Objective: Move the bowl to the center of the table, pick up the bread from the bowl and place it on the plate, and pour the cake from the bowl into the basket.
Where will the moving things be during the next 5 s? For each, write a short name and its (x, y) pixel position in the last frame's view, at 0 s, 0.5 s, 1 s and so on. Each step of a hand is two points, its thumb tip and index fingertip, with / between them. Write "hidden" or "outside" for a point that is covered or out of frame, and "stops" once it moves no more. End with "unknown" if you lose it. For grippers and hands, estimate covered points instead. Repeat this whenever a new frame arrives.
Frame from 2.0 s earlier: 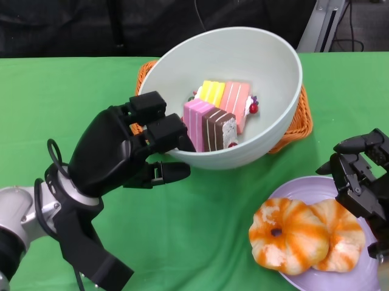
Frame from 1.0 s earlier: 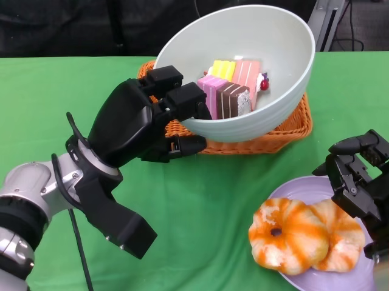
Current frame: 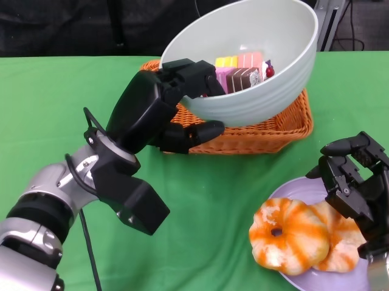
pale green bowl: (239, 62) (238, 56) (249, 55) (251, 69) (249, 74) (241, 73) (236, 73) (235, 68) (236, 64) (236, 62) (234, 59)
cluster of colorful cake slices: (241, 79) (238, 74) (244, 79) (244, 94) (243, 101) (238, 101) (233, 100) (233, 97) (233, 94) (232, 93) (227, 92)
left robot hand: (222, 127)/(224, 98) (223, 115)/(222, 83) (230, 112)/(226, 74) (227, 113)/(221, 74) (223, 113)/(216, 74) (219, 110)/(208, 72) (215, 109)/(203, 70) (212, 99)/(200, 64) (213, 90)/(199, 58) (210, 81)/(195, 53) (206, 73)/(189, 50)
right robot hand: (322, 158)/(322, 151) (320, 158)/(320, 151) (318, 158)/(318, 151) (317, 159)/(315, 152) (315, 159)/(313, 152) (314, 159)/(312, 153) (312, 161)/(309, 153) (310, 161)/(307, 154) (308, 161)/(306, 154) (306, 162)/(305, 155) (305, 166)/(303, 159)

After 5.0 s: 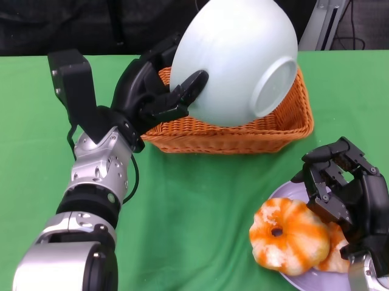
pale green bowl: (234, 59) (232, 55) (230, 52) (229, 51) (227, 49) (226, 49) (224, 48) (220, 43) (222, 37) stops
cluster of colorful cake slices: (227, 92) (214, 101) (201, 110) (184, 106) stops
left robot hand: (206, 73)/(189, 50) (203, 66)/(185, 47) (199, 59)/(181, 44) (197, 57)/(179, 44) (194, 55)/(177, 44) (193, 53)/(176, 44) (191, 51)/(174, 43) (188, 44)/(171, 39) (192, 34)/(173, 32) (195, 34)/(175, 33) (195, 32)/(176, 32)

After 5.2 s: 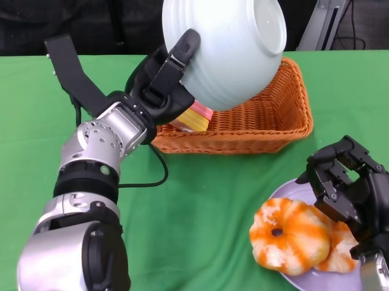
pale green bowl: (224, 38) (222, 30) (220, 23) (202, 29) (182, 42) (169, 66) (156, 90) (154, 128) (148, 157) (153, 183) (158, 188)
left robot hand: (194, 31)/(175, 32) (199, 43)/(181, 27) (205, 55)/(187, 21) (187, 79)/(173, 43) (165, 106)/(157, 74) (150, 135)/(147, 112) (134, 163)/(137, 151) (128, 200)/(132, 191) (119, 226)/(124, 221) (117, 247)/(123, 243) (117, 251)/(124, 247)
right robot hand: (309, 166)/(308, 160) (309, 166)/(308, 160) (309, 167)/(308, 161) (310, 166)/(309, 159) (310, 164)/(309, 158) (311, 164)/(310, 158) (311, 163)/(310, 157) (311, 163)/(310, 157) (312, 162)/(310, 156) (317, 163)/(316, 157) (315, 165)/(314, 159)

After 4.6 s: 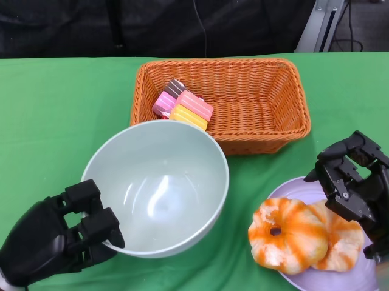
pale green bowl: (155, 189) (159, 188) (159, 189) (156, 196) (159, 196) (162, 197) (163, 197) (163, 198) stops
left robot hand: (117, 251)/(123, 247) (117, 250)/(124, 247) (116, 250)/(125, 247) (113, 255)/(130, 250) (117, 258)/(141, 241) (121, 262)/(153, 233) (122, 251)/(152, 205) (116, 220)/(134, 148) (108, 199)/(123, 151) (101, 178)/(111, 154) (100, 165)/(108, 157)
right robot hand: (318, 163)/(318, 157) (314, 165)/(313, 159) (312, 167)/(311, 161) (312, 167)/(311, 161) (310, 167)/(308, 161) (308, 168)/(306, 162) (307, 169)/(305, 163) (306, 170)/(305, 164) (310, 168)/(307, 162) (313, 166)/(310, 159) (323, 164)/(318, 158)

